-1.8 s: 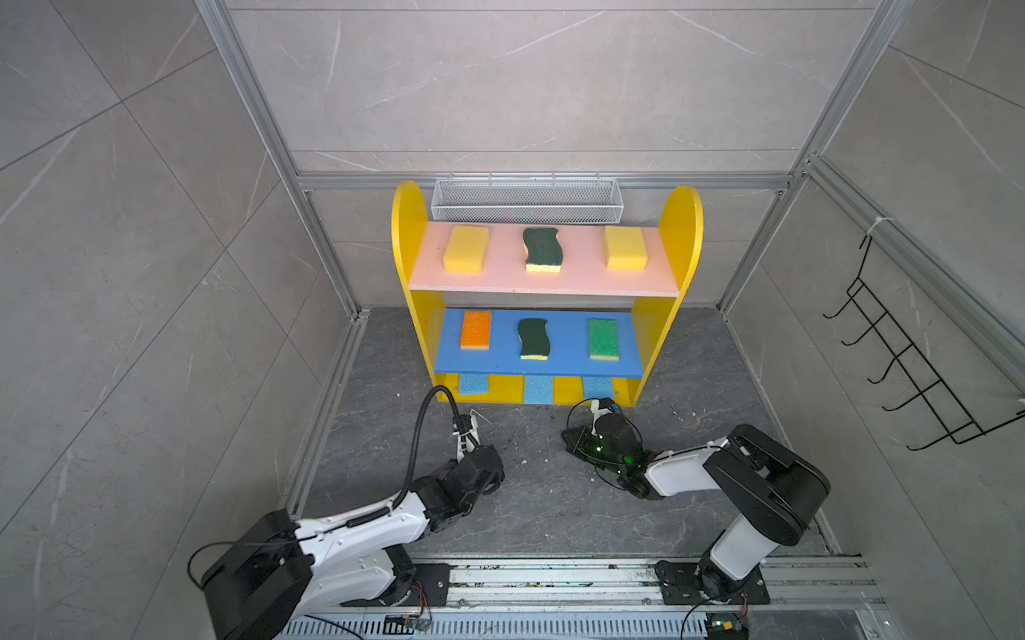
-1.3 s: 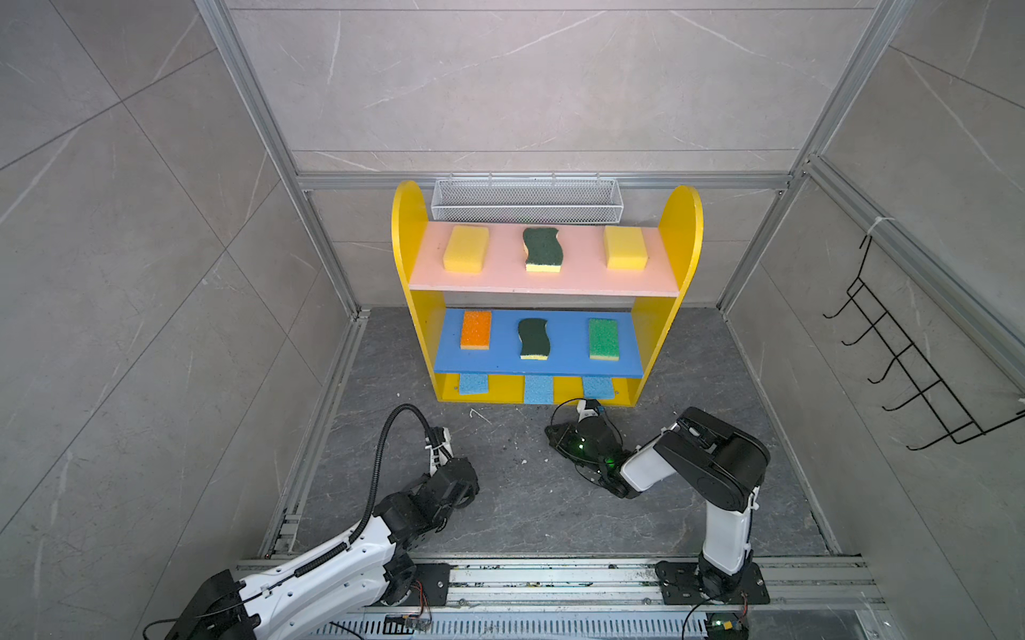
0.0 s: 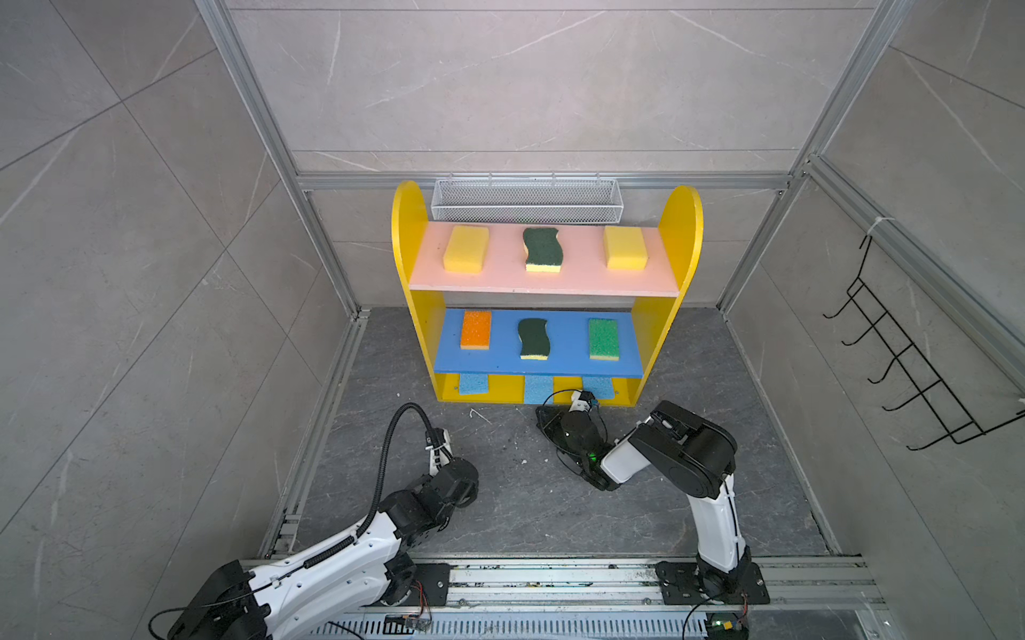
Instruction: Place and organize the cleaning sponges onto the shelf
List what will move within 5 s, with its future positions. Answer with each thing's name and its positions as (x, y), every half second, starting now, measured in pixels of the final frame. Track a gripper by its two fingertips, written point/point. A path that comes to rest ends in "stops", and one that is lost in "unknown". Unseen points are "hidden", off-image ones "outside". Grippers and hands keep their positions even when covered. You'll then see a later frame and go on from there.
robot's right gripper: (538, 410)/(538, 411) (536, 405)/(536, 406) (536, 404)/(536, 405) (539, 399)/(539, 400) (536, 394)/(537, 395) (535, 393)/(535, 394) (536, 395)/(536, 395) (549, 414)/(550, 414) (582, 405)/(583, 405) (619, 429)/(620, 429) (612, 436)/(613, 436)

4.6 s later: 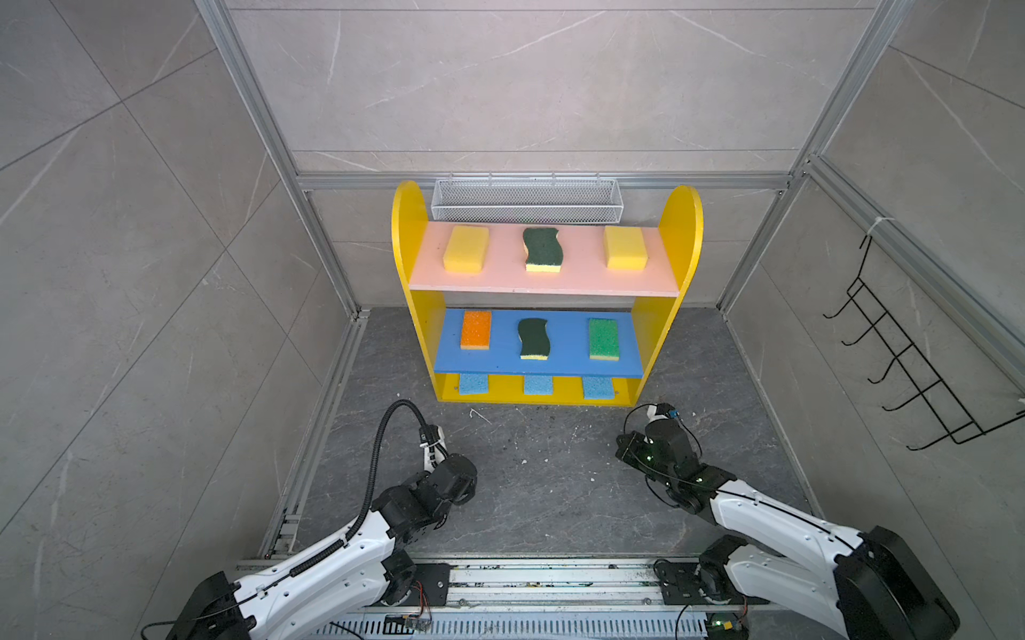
robot's right gripper: (618, 438)/(619, 439) (608, 434)/(609, 435) (600, 428)/(601, 428) (597, 411)/(598, 412) (596, 402)/(596, 403) (592, 400)/(592, 401) (588, 395)/(588, 396) (588, 399)/(588, 400) stops

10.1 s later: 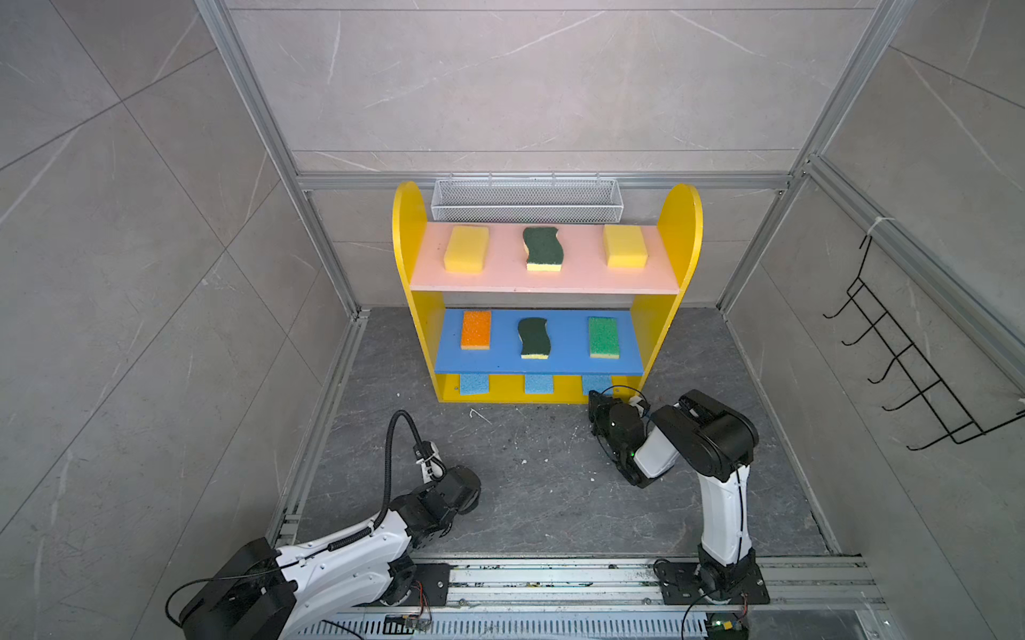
robot's left gripper: (448, 476)/(456, 472) (447, 477)/(455, 473) (428, 450)/(441, 445) (359, 433)/(410, 415) (342, 414)/(392, 396) (349, 412)/(391, 396) (362, 407)/(401, 393) (376, 410)/(414, 401) stops
robot's right gripper: (591, 393)/(591, 394) (591, 414)/(591, 415) (617, 399)/(619, 402) (665, 397)/(703, 417) (700, 392)/(741, 416) (709, 389)/(742, 414) (700, 397)/(733, 419) (660, 389)/(696, 395) (648, 389)/(685, 390) stops

